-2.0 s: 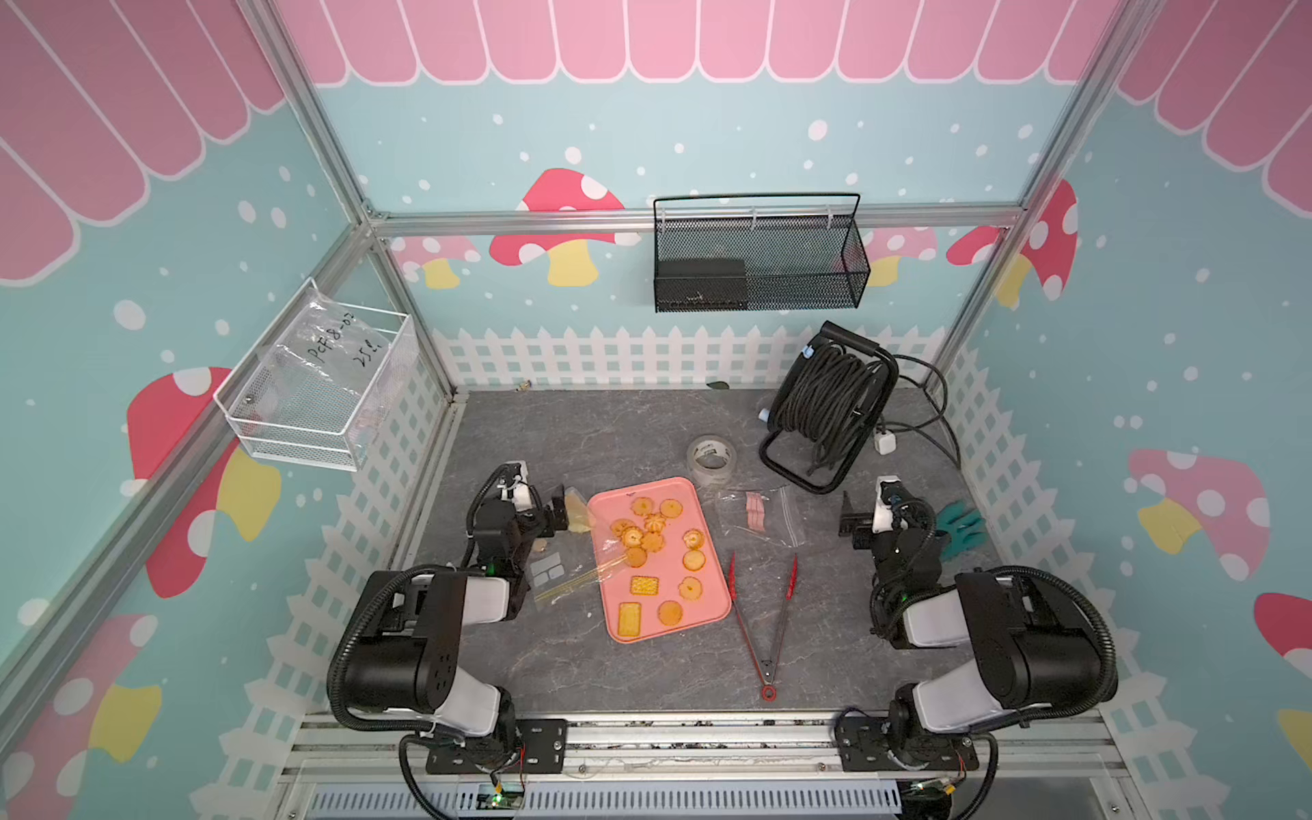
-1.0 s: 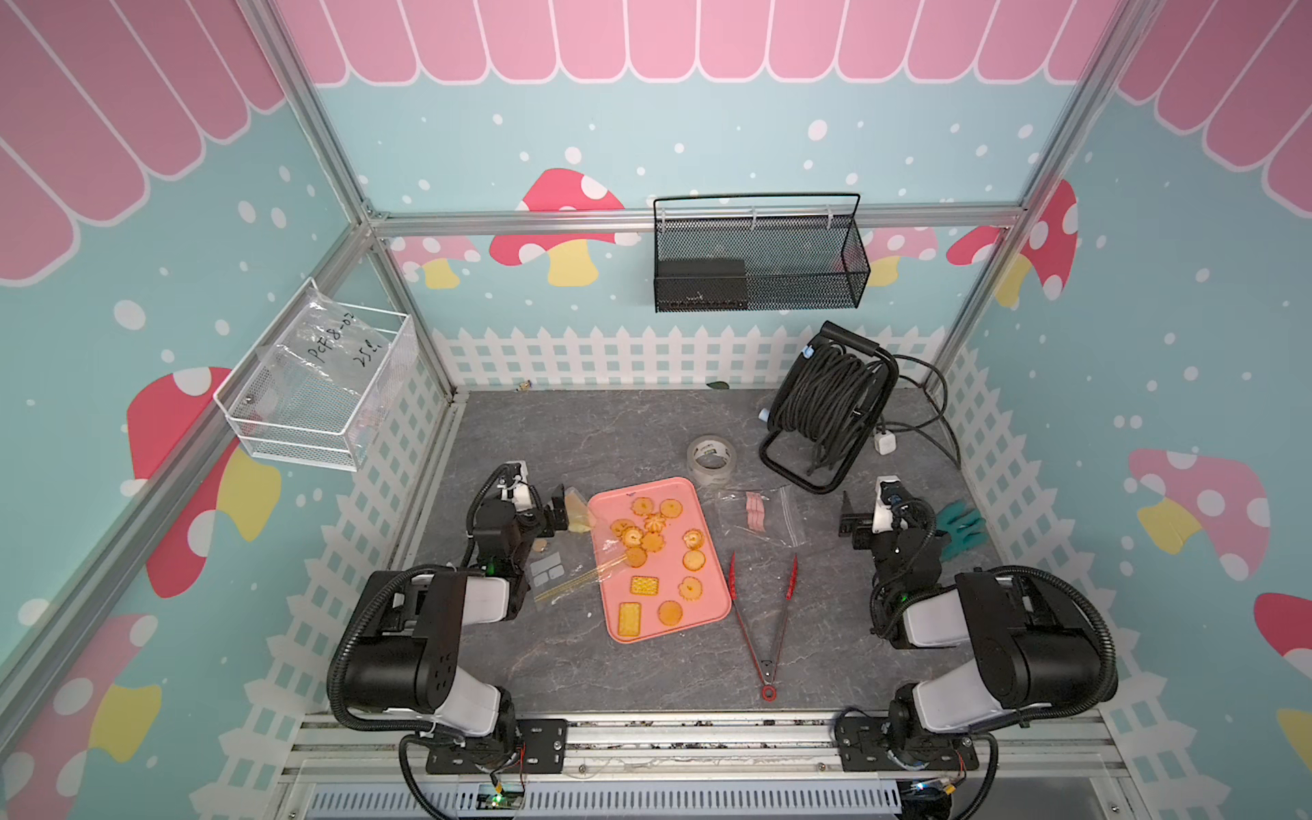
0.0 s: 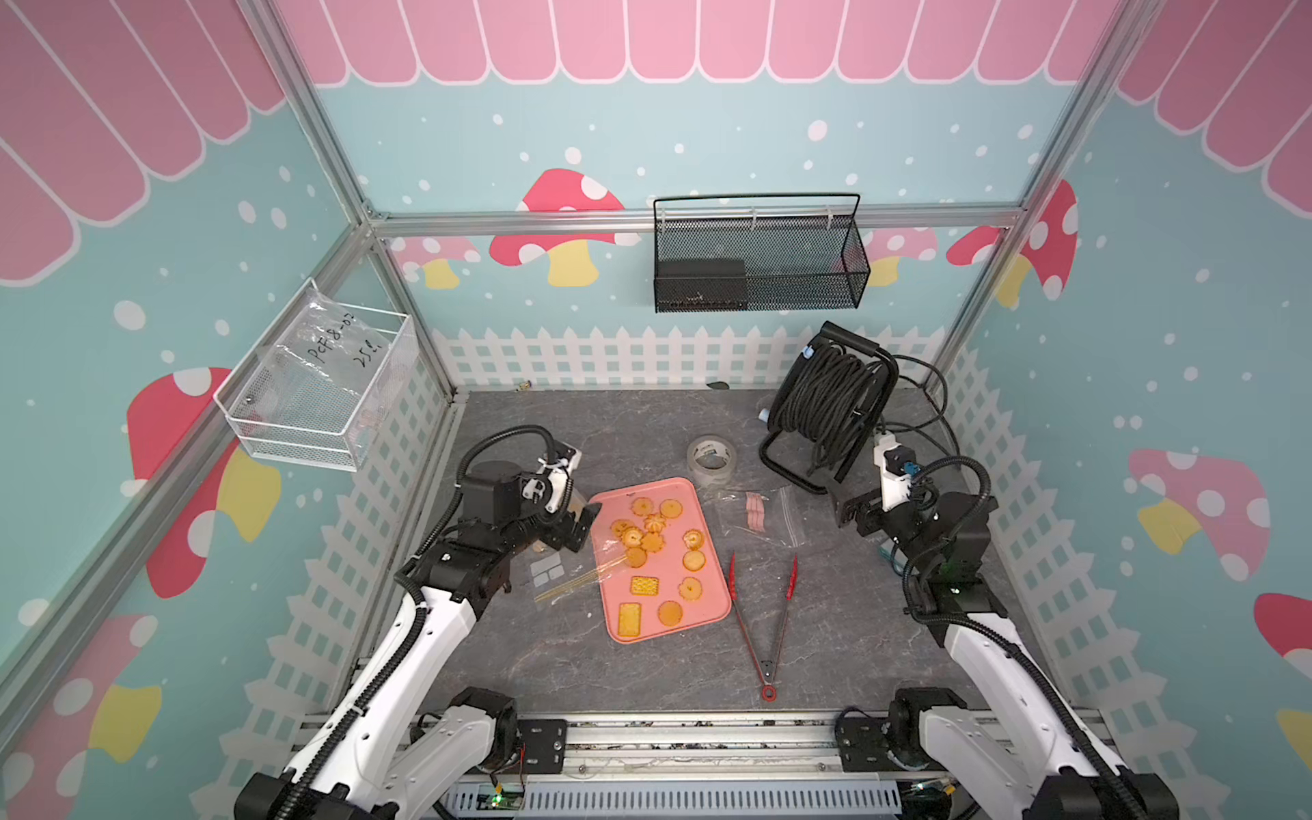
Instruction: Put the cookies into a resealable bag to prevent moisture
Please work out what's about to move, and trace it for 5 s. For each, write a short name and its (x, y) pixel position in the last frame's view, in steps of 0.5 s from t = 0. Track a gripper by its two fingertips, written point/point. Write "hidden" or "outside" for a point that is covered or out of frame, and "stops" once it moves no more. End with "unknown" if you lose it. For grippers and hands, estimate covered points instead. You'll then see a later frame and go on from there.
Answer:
clear resealable bag with yellow contents: (572, 547) (572, 547) (572, 547) (574, 541) (586, 526) (599, 550) (603, 550) (596, 562) stops
robot's left gripper: (552, 478)/(598, 505) (566, 566)/(585, 597) (582, 574)/(592, 591) (588, 576)/(588, 576) (603, 518)/(603, 518) (617, 539)/(617, 539) (617, 541)/(617, 541) (610, 546)/(612, 545) (597, 553)/(606, 548) (602, 560)/(611, 555) (612, 547)/(614, 546)
robot's right gripper: (828, 474)/(876, 459) (767, 542)/(796, 516) (736, 563)/(760, 537) (736, 565)/(761, 541) (712, 543)/(730, 531) (628, 560)/(637, 551) (614, 564)/(619, 559) stops

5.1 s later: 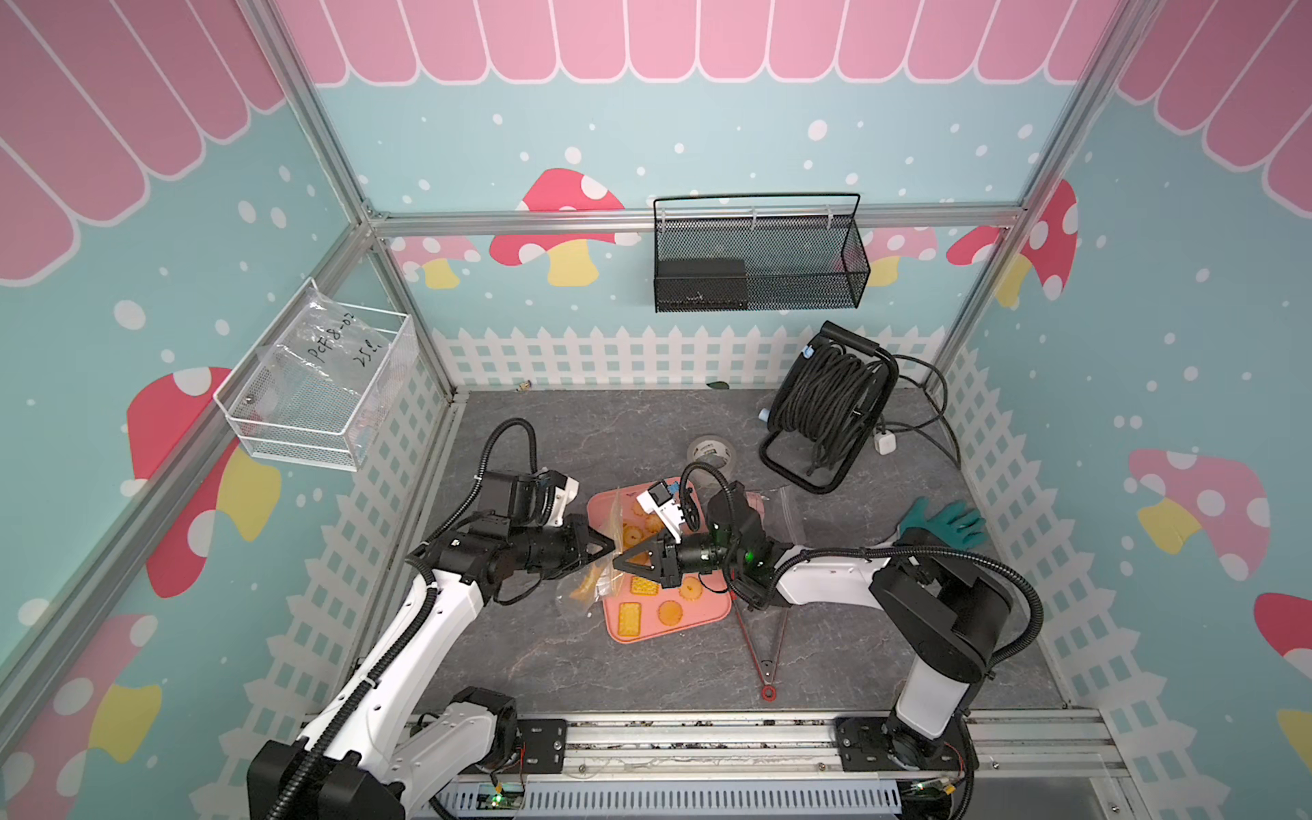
robot's left gripper: (613, 547)/(614, 546) (602, 543)/(602, 543) (603, 551)/(603, 551) (605, 552)/(605, 552) (586, 543)/(586, 543) (550, 545)/(550, 545) (563, 534)/(563, 534) (580, 529)/(587, 527) (572, 529)/(572, 529) (564, 558)/(564, 558) (563, 569)/(563, 569)

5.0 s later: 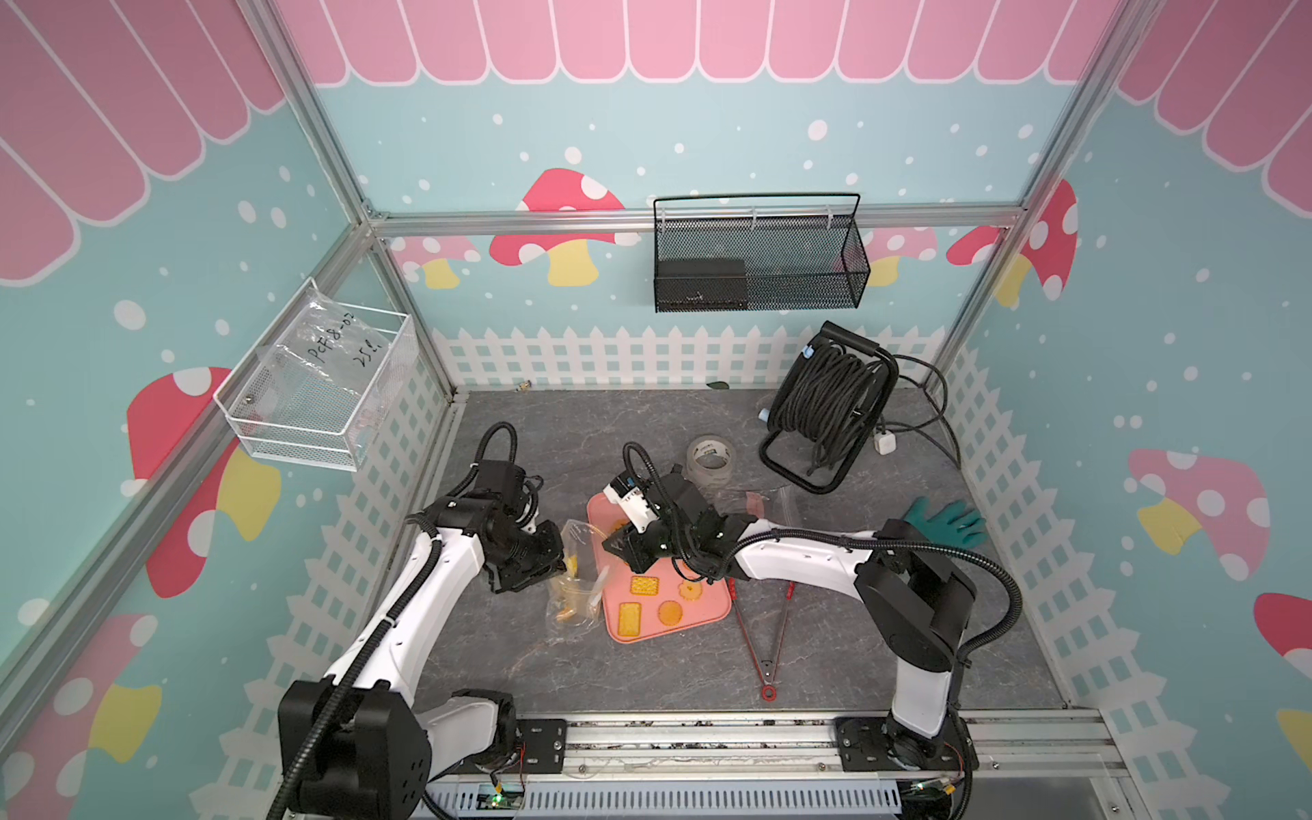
red-tipped metal tongs: (765, 623) (765, 623) (765, 623) (765, 623) (766, 622) (770, 619) (782, 613) (786, 604) (779, 593) (726, 575) (717, 553)
robot's right gripper: (605, 543)/(609, 541) (622, 532)/(647, 512) (724, 575)/(771, 561) (753, 628)/(800, 624) (741, 644)/(788, 638) (748, 621)/(794, 619) (759, 620)/(806, 622) (764, 613)/(795, 614) (764, 591)/(787, 586) (713, 592)/(732, 569) (710, 570)/(724, 542)

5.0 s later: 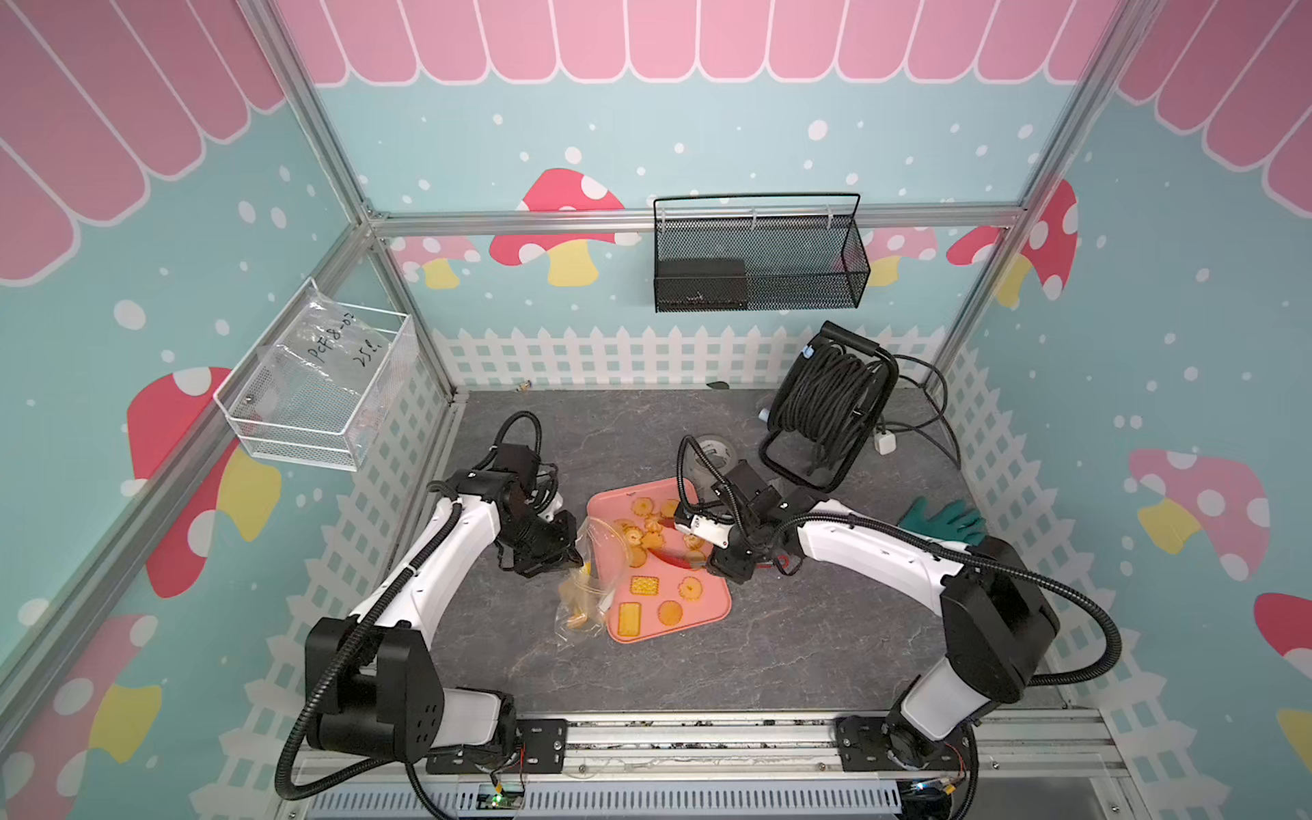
red-tipped metal tongs: (718, 553) (712, 550) (711, 548) (709, 540) (691, 545) (694, 539) (710, 546) (710, 578) (705, 578) (699, 569) (693, 543)
flower-shaped cookie: (652, 541) (652, 541) (652, 544) (641, 532) (620, 537) (591, 578) (569, 614) stops
rectangular cookie: (644, 586) (644, 586) (644, 586) (644, 586) (644, 586) (644, 586) (644, 586) (644, 585) (644, 583) (641, 568) (626, 531)
robot's right gripper: (710, 569)/(724, 542) (706, 567)/(718, 541) (706, 565)/(715, 544) (716, 543)/(725, 524) (680, 562)/(687, 541) (686, 554)/(695, 524) (723, 560)/(733, 532) (707, 602)/(713, 573) (699, 599)/(704, 570) (699, 584)/(703, 561) (696, 551)/(703, 529)

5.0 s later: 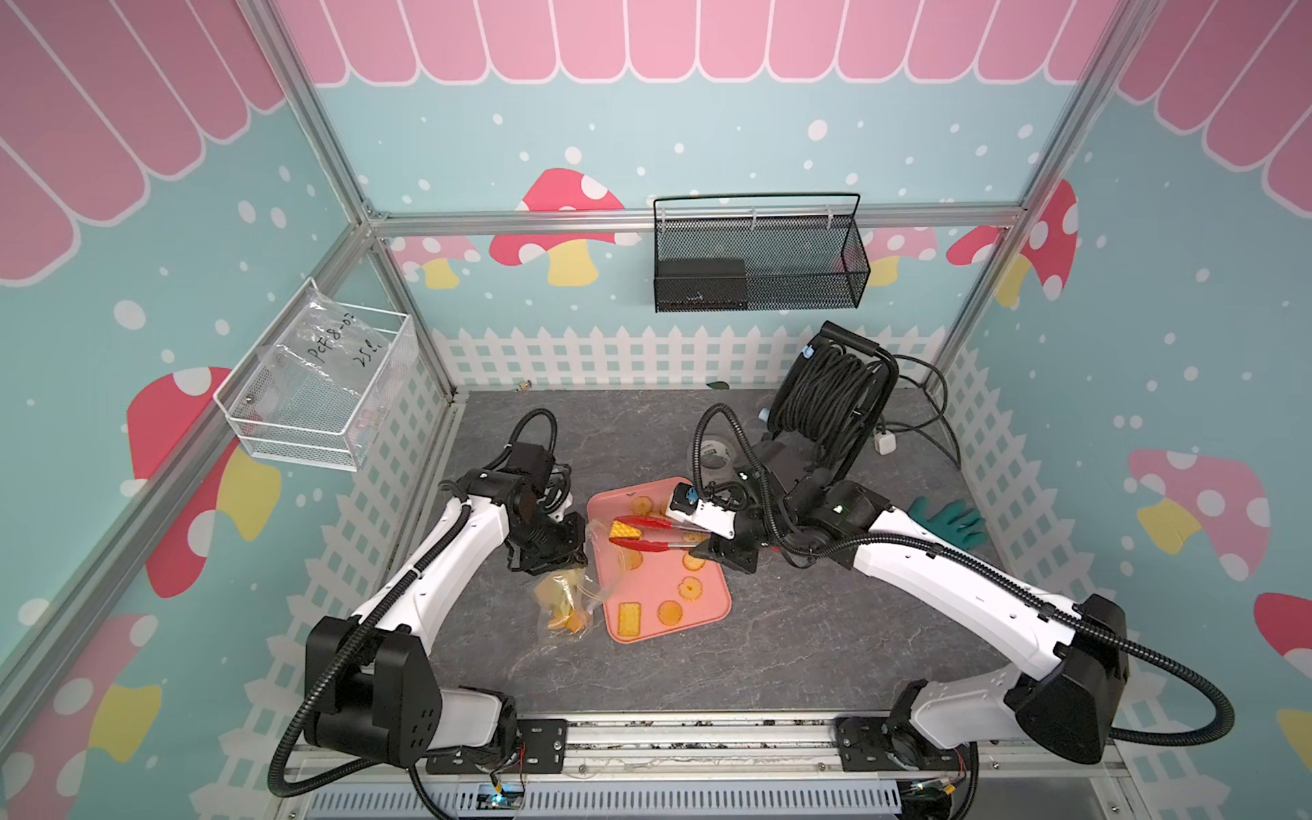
red-tipped metal tongs: (693, 541) (676, 548) (691, 539) (691, 556) (691, 573) (691, 590) (683, 597) (683, 613) (693, 597) (701, 588) (693, 601)
rectangular cookie: (625, 529) (596, 559) (584, 584) stops
rectangular cookie: (629, 619) (629, 619) (629, 619) (629, 619) (629, 619) (629, 619) (629, 619) (629, 617) (636, 592) stops
robot's right gripper: (692, 551)/(700, 529) (664, 566)/(672, 542) (684, 555)/(694, 527) (715, 636)/(718, 600) (691, 626)/(693, 591) (694, 605)/(699, 572) (682, 612)/(687, 578) (682, 631)/(685, 597) (700, 609)/(706, 576) (695, 604)/(707, 574) (687, 618)/(703, 590)

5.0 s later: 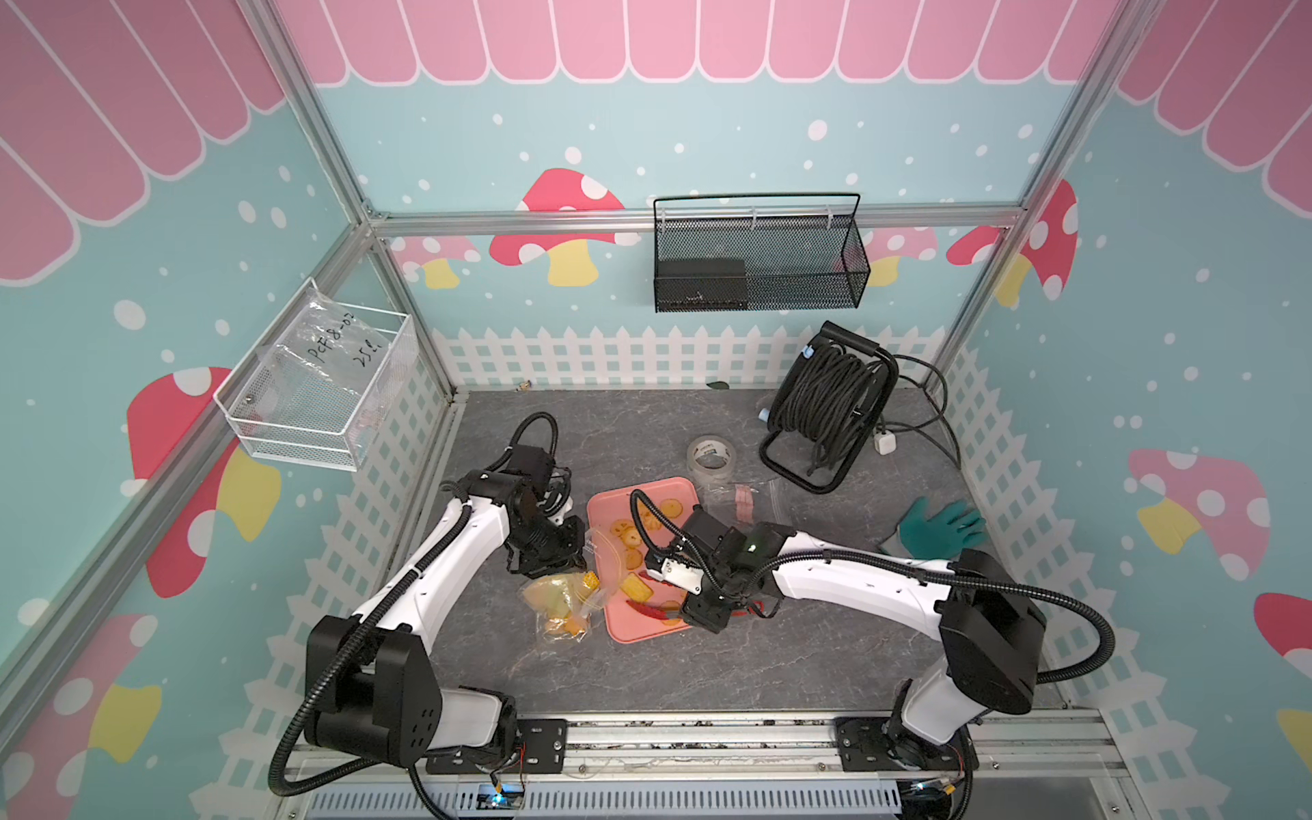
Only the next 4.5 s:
red-tipped metal tongs: (693, 601) (695, 605) (698, 585) (704, 570) (718, 570) (731, 570) (737, 603) (729, 605) (720, 584) (722, 592)
rectangular cookie: (636, 586) (638, 584) (638, 564) (635, 550) (621, 564) (607, 577) stops
robot's right gripper: (687, 618)/(703, 590) (688, 618)/(703, 593) (695, 599)/(709, 580) (693, 581)/(706, 562) (663, 589)/(676, 565) (711, 568)/(726, 541) (735, 621)/(744, 591) (730, 628)/(736, 596) (716, 588)/(724, 559) (725, 614)/(733, 580)

